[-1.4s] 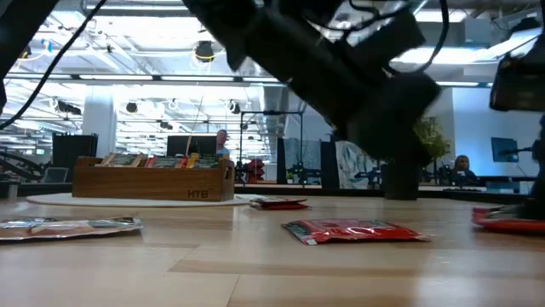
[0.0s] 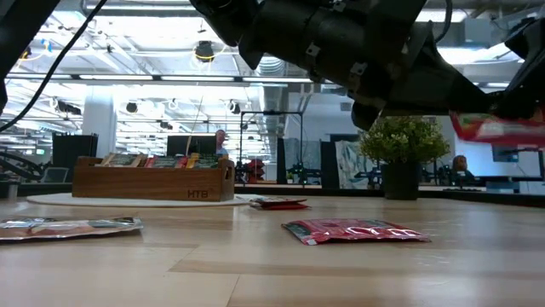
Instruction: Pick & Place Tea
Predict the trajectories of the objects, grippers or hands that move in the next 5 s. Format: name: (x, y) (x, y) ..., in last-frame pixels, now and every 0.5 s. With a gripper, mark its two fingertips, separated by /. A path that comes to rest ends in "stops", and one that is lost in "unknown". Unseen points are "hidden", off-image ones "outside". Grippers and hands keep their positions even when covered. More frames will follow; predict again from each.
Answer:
red tea packet: (507, 128) (354, 142) (201, 134) (157, 143) (161, 152) (163, 160) (163, 166) stops
robot's left gripper: (486, 108)/(489, 106) (354, 123)/(355, 123) (187, 106)/(187, 106) (168, 130)/(168, 130) (172, 137)/(172, 138) (177, 123)/(174, 132) (202, 97)/(203, 99) (239, 65)/(239, 65) (257, 75)/(257, 75) (247, 94)/(247, 94) (241, 107)/(241, 107)
robot's right gripper: (498, 114)/(497, 114) outside/(529, 123) outside/(529, 92) (502, 77)/(485, 89) (517, 71)/(496, 85) (517, 72)/(496, 84) (512, 76)/(493, 88) (462, 95)/(453, 103) (397, 85)/(395, 95) (362, 151)/(368, 161) (407, 173)/(410, 176)

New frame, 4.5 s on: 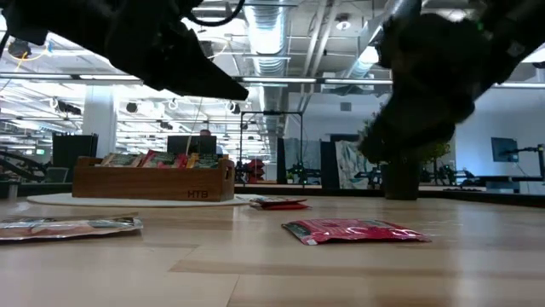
red tea packet: (355, 231) (355, 231) (355, 231) (355, 231) (355, 231) (355, 231) (355, 231) (355, 231) (356, 231) (358, 230) (337, 222)
peach-coloured tea packet: (275, 201) (275, 201) (275, 201) (282, 203) (301, 207) (319, 211) (325, 213) (338, 210) (396, 210) (404, 210) (400, 213)
robot's left gripper: (247, 94)/(247, 94) (241, 107)/(241, 107) (232, 126)/(233, 126) (225, 169)/(225, 170) (244, 176)/(245, 177) (275, 167)/(276, 168) (281, 202)/(281, 203) (280, 174)/(281, 174) (329, 169)/(331, 169) (370, 217)/(370, 217) (347, 183)/(347, 183)
robot's right gripper: (362, 151)/(368, 161) (407, 173)/(410, 176) (351, 167)/(360, 174) (280, 193)/(291, 206) (310, 206)/(320, 217) (373, 181)/(380, 189) (333, 212)/(343, 220) (353, 214)/(353, 214) (414, 201)/(414, 201) (419, 206)/(419, 206) (439, 209)/(439, 209)

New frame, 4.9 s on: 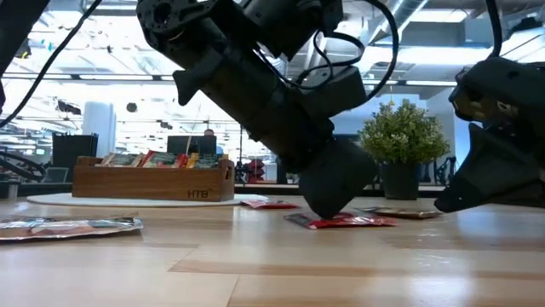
red tea packet: (341, 221) (321, 229) (321, 229) (304, 224) stops
peach-coloured tea packet: (400, 213) (400, 213) (402, 209) (406, 202) (400, 165) (395, 148) (388, 148) (387, 150) (302, 140) (196, 128) (131, 127)
robot's left gripper: (351, 186)/(351, 186) (371, 213)/(371, 213) (369, 217)/(369, 217) (343, 189)/(343, 189) (366, 135)/(372, 136) (369, 143)/(384, 138) (380, 140)/(381, 140) (376, 144)/(376, 144) (307, 124)/(307, 124) (141, 91)/(141, 91) (126, 121)/(126, 121)
robot's right gripper: (439, 209)/(439, 209) (440, 165)/(445, 176) (408, 207)/(418, 220) (413, 214)/(414, 214) (410, 171)/(410, 171) (399, 148)/(399, 148) (406, 160)/(406, 162) (404, 160)/(407, 169) (440, 173)/(437, 177) (445, 162)/(442, 167) (447, 145)/(443, 151)

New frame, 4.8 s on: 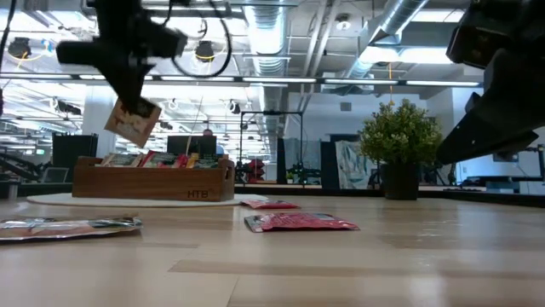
peach-coloured tea packet: (133, 120) (128, 137) (124, 154) (120, 167) stops
robot's left gripper: (132, 110)/(131, 110) (120, 137)/(120, 137) (119, 147)/(117, 148) (135, 121)/(131, 125) (234, 65)/(234, 63) (310, 56)/(312, 53) (330, 62)/(330, 62) stops
robot's right gripper: (443, 155)/(440, 161) (443, 143)/(438, 149) (442, 142)/(438, 148) (442, 141)/(438, 148) (510, 156)/(502, 163) outside outside outside outside outside outside

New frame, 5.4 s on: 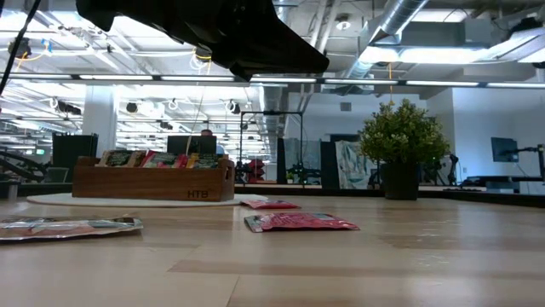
red tea packet: (301, 223) (301, 223) (301, 223) (301, 223) (301, 223) (301, 223) (301, 223) (301, 223) (296, 223) (289, 224) (288, 224)
red tea packet: hidden hidden hidden (490, 223) (479, 216) (468, 208) (462, 205) (456, 202) (399, 176) (309, 135) (222, 107)
robot's left gripper: (327, 67)/(327, 67) (327, 69)/(327, 69) (333, 71)/(333, 71) (352, 89)/(352, 89) (353, 85)/(353, 85) (373, 107)/(381, 98) (409, 170)/(433, 159) (419, 190)/(440, 177) (436, 180)/(437, 179) (322, 127)/(322, 127) (222, 83)/(222, 83)
robot's right gripper: outside outside (485, 170)/(486, 175) (463, 207)/(472, 221) (492, 224)/(492, 224) (463, 178)/(463, 178) (459, 170)/(459, 170) (455, 165)/(455, 165) (453, 160)/(453, 161) (472, 153)/(470, 164) (465, 142)/(462, 153)

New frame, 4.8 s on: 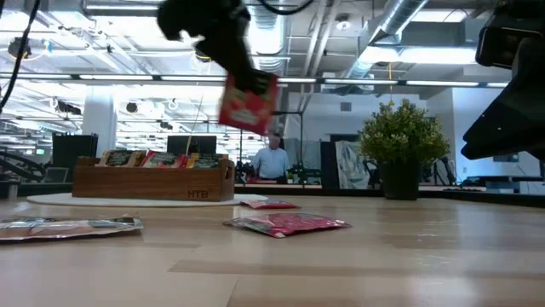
red tea packet: (249, 102) (181, 113) (161, 140) (161, 152) (161, 164) (161, 164) (161, 164) (161, 164) (161, 164) (160, 167) (159, 169)
robot's left gripper: (257, 86)/(257, 86) (191, 101)/(191, 101) (168, 127)/(168, 127) (174, 140)/(173, 140) (173, 130)/(170, 135) (170, 122)/(170, 124) (161, 142)/(161, 142) (183, 127)/(183, 127) (165, 148)/(165, 148) (174, 120)/(174, 120) (158, 151)/(158, 151)
robot's right gripper: (467, 143)/(465, 155) (466, 137)/(463, 149) (468, 130)/(464, 142) (462, 125)/(458, 138) (460, 125)/(456, 138) (460, 122)/(456, 135) (460, 119)/(455, 132) stops

